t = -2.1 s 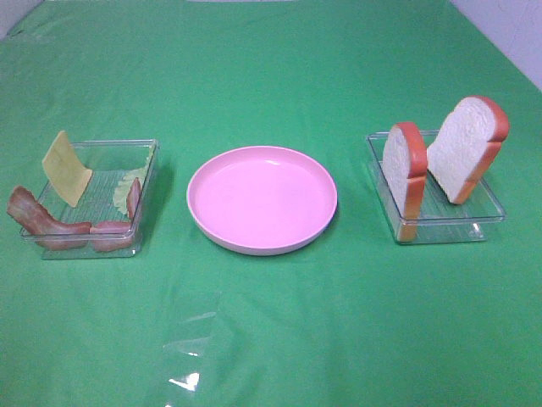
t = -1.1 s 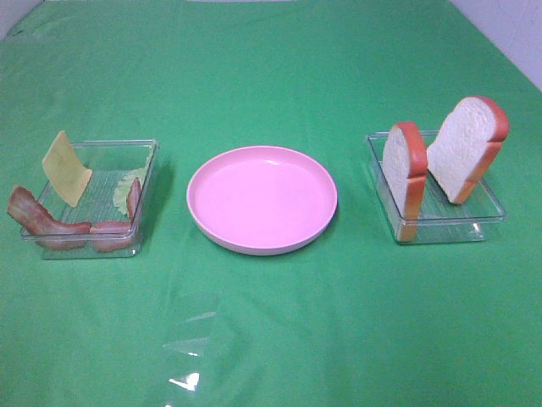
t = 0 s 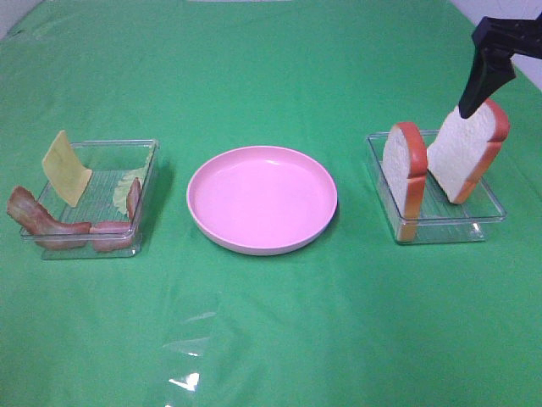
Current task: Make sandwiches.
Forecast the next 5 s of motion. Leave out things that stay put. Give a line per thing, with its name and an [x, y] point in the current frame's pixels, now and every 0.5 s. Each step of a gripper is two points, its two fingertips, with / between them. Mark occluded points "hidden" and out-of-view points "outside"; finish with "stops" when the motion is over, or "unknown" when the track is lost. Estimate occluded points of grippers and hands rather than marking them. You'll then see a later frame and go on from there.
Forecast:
white bread slice: [405, 179] [405, 179] [405, 179] [405, 179] [405, 179] [408, 180] [413, 176] [406, 144] [386, 86] [327, 116] [261, 159]
right gripper: [463, 118]/[540, 127] [389, 134]/[468, 145] [375, 149]/[445, 157] [378, 166]/[438, 171] [385, 168]/[429, 171] [392, 170]/[426, 171] [404, 167]/[428, 165] [400, 133]/[423, 132] [380, 73]/[404, 75] [322, 102]/[343, 107] [258, 145]/[277, 153]

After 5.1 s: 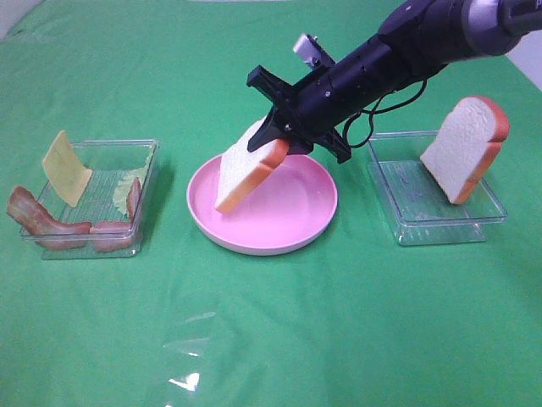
white bread slice: [252, 165] [253, 174] [258, 185] [268, 198] stops
right gripper: [250, 151]/[268, 159] [253, 162]/[270, 169] [259, 163]/[291, 172] [276, 146]/[345, 162] [394, 85]/[477, 87] [497, 56]/[540, 63] [523, 53]/[540, 61] outside outside outside outside

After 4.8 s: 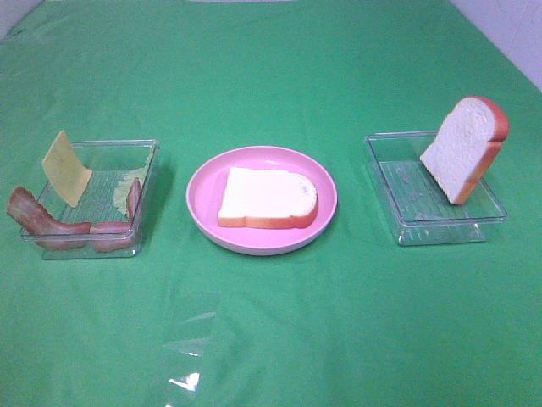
green lettuce leaf: [132, 185] [132, 185] [132, 185] [132, 185] [132, 185] [132, 185] [132, 185] [132, 185] [132, 185] [134, 176] [141, 158]
left gripper: outside outside outside [0, 106]/[25, 118] [68, 120]/[157, 131] [107, 143]/[185, 152] [113, 164]/[189, 175] [130, 171]/[174, 177] [141, 173]/[163, 177] [148, 164]/[158, 167] [158, 148]/[167, 150]

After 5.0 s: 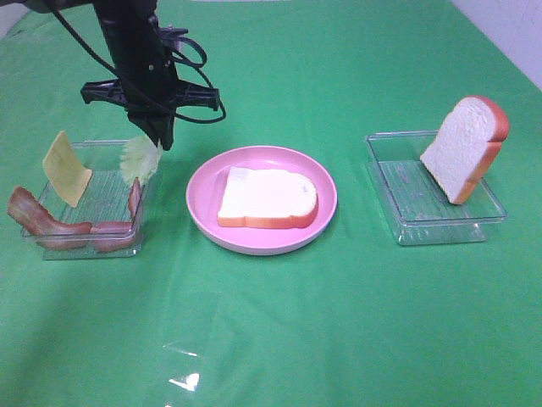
green lettuce leaf: [141, 158] [184, 103] [257, 114] [302, 151] [312, 179] [283, 183] [268, 188] stops
left gripper: [158, 148]/[167, 150] [171, 92]/[181, 96] [246, 103]/[256, 106] [294, 139]/[303, 142] [295, 167]/[304, 170] [251, 169]/[270, 172] [222, 174]/[269, 177] [177, 131]/[254, 144] [106, 148]/[194, 161] [90, 176]/[175, 186] [103, 192]/[164, 199]

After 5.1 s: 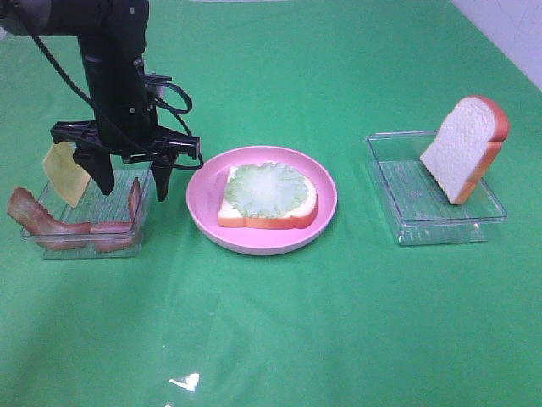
pink bacon strip: [119, 224] [119, 224] [121, 220] [160, 178] [282, 110] [312, 134] [308, 165] [292, 173] [281, 180] [276, 187] [276, 187]
left gripper: [108, 195]/[161, 201] [114, 199]/[160, 203] [132, 196]/[142, 197] [157, 153]/[166, 155] [265, 85]/[273, 88] [309, 111]/[317, 114] [295, 145]/[302, 147] [260, 158]/[267, 160] [242, 160]/[265, 163] [201, 152]/[273, 162] [119, 124]/[200, 145]

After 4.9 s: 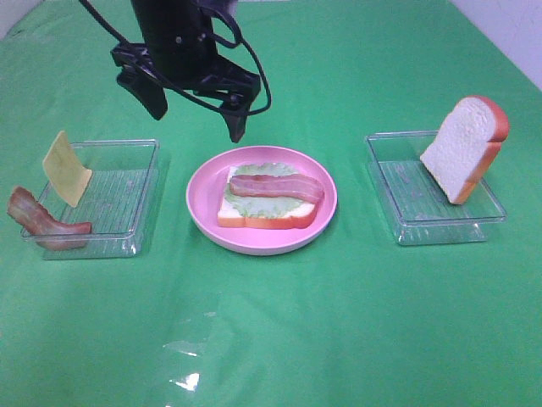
reddish-brown bacon strip: [46, 223] [46, 223] [46, 223] [46, 223] [46, 223] [46, 223] [47, 223] [58, 210] [86, 144] [168, 79] [279, 123]
left gripper: [158, 120]/[235, 142] [10, 136]/[100, 152] [0, 158]/[79, 173] [0, 180]/[65, 195] [0, 200]/[52, 214] [9, 204]/[39, 212] [18, 209]/[26, 211] [35, 192]/[44, 196] [69, 125]/[78, 129] [153, 63]/[163, 60] [265, 110]/[274, 106]

